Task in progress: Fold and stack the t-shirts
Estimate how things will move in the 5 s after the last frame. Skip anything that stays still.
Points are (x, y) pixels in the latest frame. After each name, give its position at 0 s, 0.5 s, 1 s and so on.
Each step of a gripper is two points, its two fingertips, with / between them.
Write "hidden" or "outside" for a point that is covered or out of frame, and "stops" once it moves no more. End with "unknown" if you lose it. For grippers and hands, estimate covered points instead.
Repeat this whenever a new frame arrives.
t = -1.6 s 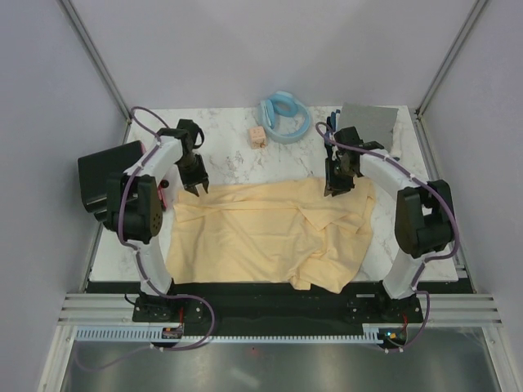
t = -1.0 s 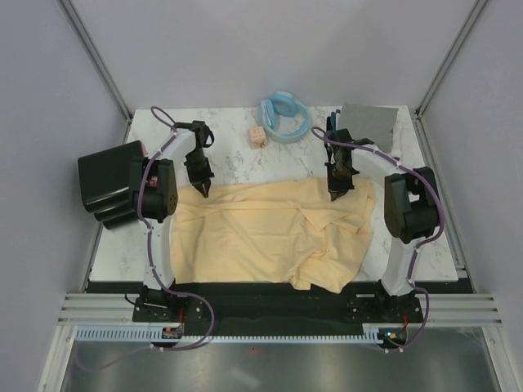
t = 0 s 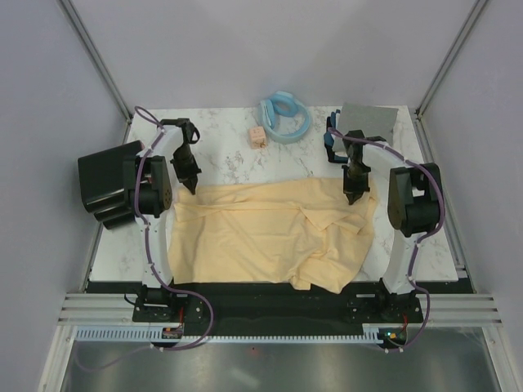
robot's left gripper: (194, 193)/(194, 193) (197, 188)/(197, 188) (202, 202)/(205, 202) (202, 207)/(206, 205) (201, 210)/(207, 209) (199, 214)/(207, 210) (198, 214)/(206, 210) (198, 215)/(206, 210) (199, 209)/(207, 204) (199, 210)/(207, 205) (198, 216)/(206, 212)
robot's right gripper: (352, 203)/(352, 203) (360, 198)/(362, 198) (340, 186)/(346, 187) (340, 187)/(346, 188) (339, 188)/(345, 189) (338, 188)/(343, 189) (335, 188)/(339, 189) (333, 191)/(337, 191) stops

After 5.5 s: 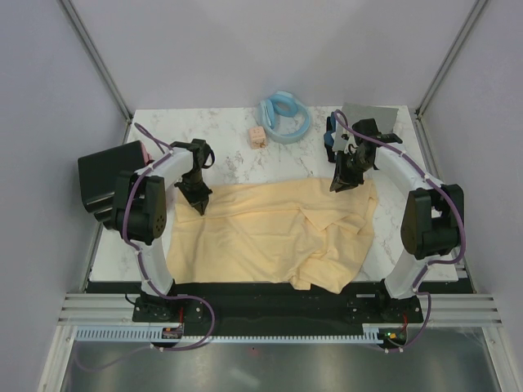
robot's left gripper: (202, 214)/(202, 214) (200, 215)/(200, 215) (199, 228)/(199, 228) (202, 219)/(202, 219) (206, 209)/(206, 209) (205, 211)/(206, 211) (205, 212)/(206, 211) (205, 212)/(206, 212) (206, 211)/(207, 211) (203, 196)/(206, 195) (197, 212)/(201, 212)
robot's right gripper: (332, 189)/(335, 190) (332, 189)/(335, 190) (331, 188)/(335, 189) (318, 192)/(326, 193) (311, 206)/(323, 204) (301, 211)/(313, 206) (303, 212)/(313, 208) (310, 213)/(310, 213) (317, 222)/(321, 220) (311, 220)/(325, 214) (327, 219)/(343, 214)

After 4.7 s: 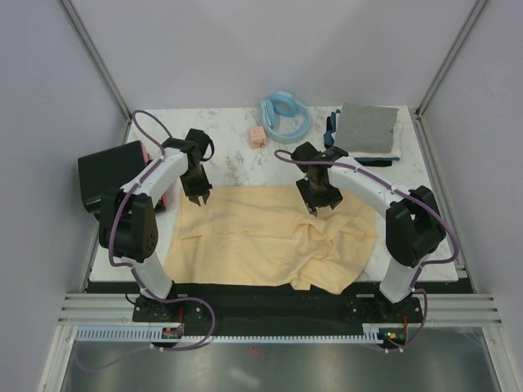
pale yellow t-shirt: (272, 236) (272, 236) (273, 236) (274, 235) (276, 234) (279, 232) (279, 232) (281, 230) (282, 227) (281, 218) (280, 217)
robot's left gripper: (201, 204)/(204, 203) (198, 217)/(201, 216) (201, 216)/(201, 216) (201, 221)/(201, 221) (204, 212)/(204, 212) (205, 203)/(205, 203) (205, 198)/(205, 198) (208, 195)/(208, 195) (208, 191)/(208, 191) (210, 181)/(210, 181) (208, 170)/(209, 170)
robot's right gripper: (316, 214)/(331, 208) (332, 216)/(349, 213) (332, 218)/(345, 216) (340, 218)/(340, 218) (347, 215)/(349, 215) (348, 198)/(359, 199) (348, 183)/(359, 184) (350, 192)/(352, 192) (351, 188)/(354, 188) (349, 180)/(355, 180) (346, 171)/(358, 172)

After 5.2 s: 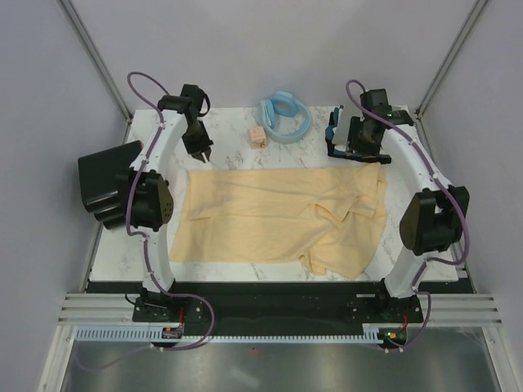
robot's left gripper: (206, 161)/(208, 161) (199, 205)/(203, 203) (201, 204)/(205, 203) (201, 208)/(205, 207) (200, 210)/(203, 209) (199, 213)/(203, 212) (200, 211)/(203, 210) (204, 208)/(207, 207) stops
robot's right gripper: (349, 154)/(362, 156) (330, 213)/(343, 214) (306, 261)/(325, 258) (303, 274)/(323, 270) (303, 275)/(319, 270) (318, 270)/(319, 270) (322, 260)/(322, 260) (310, 237)/(310, 237) (303, 223)/(303, 223) (300, 237)/(300, 237) (298, 245)/(298, 245)

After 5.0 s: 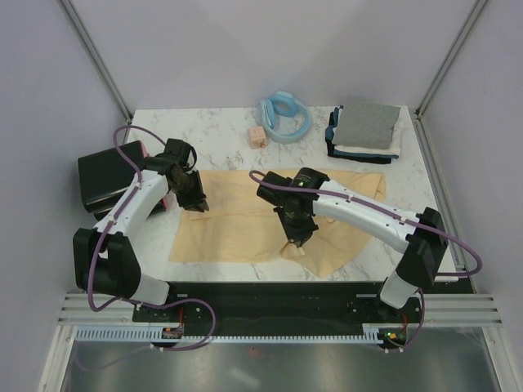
pale yellow t-shirt: (278, 217) (278, 217) (278, 211) (280, 207) stops
robot's left gripper: (204, 209)/(208, 208) (203, 209)/(206, 208) (201, 209)/(204, 208) (201, 211)/(204, 210) (201, 206)/(204, 205) (200, 208)/(203, 207) (200, 217)/(202, 216) (199, 219)/(202, 218) (198, 219)/(201, 218) stops
robot's right gripper: (298, 245)/(298, 245) (304, 256)/(304, 256) (301, 214)/(301, 214) (313, 191)/(313, 191) (315, 179)/(326, 176) (290, 203)/(299, 200) (282, 229)/(293, 224) (273, 225)/(284, 220) (276, 224)/(287, 219) (282, 221)/(282, 221) (285, 215)/(285, 215)

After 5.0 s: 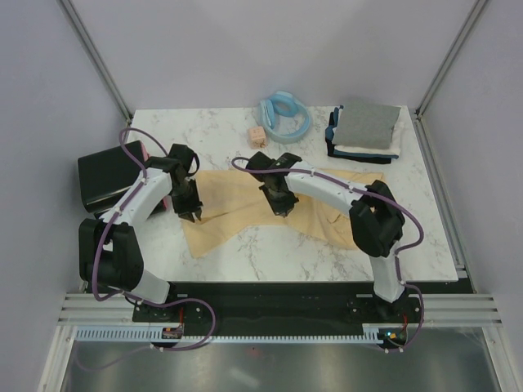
pale yellow t-shirt: (280, 205) (280, 205) (280, 205) (281, 205) (281, 205) (284, 203) (290, 199) (292, 198) (292, 200) (291, 202) (290, 204)
robot's left gripper: (195, 220)/(199, 218) (187, 247)/(193, 246) (192, 253)/(199, 251) (193, 256)/(201, 254) (194, 257)/(196, 257) (195, 254)/(195, 254) (191, 215)/(191, 215) (176, 207)/(176, 207) (170, 205)/(170, 205) (164, 211)/(164, 211) (168, 209)/(168, 209)
robot's right gripper: (285, 214)/(285, 214) (290, 206)/(290, 206) (299, 199)/(299, 199) (305, 192)/(305, 192) (309, 187)/(309, 187) (323, 182)/(323, 182) (360, 171)/(360, 171) (383, 193)/(383, 193) (392, 194)/(392, 194) (406, 191)/(406, 191) (384, 192)/(384, 192)

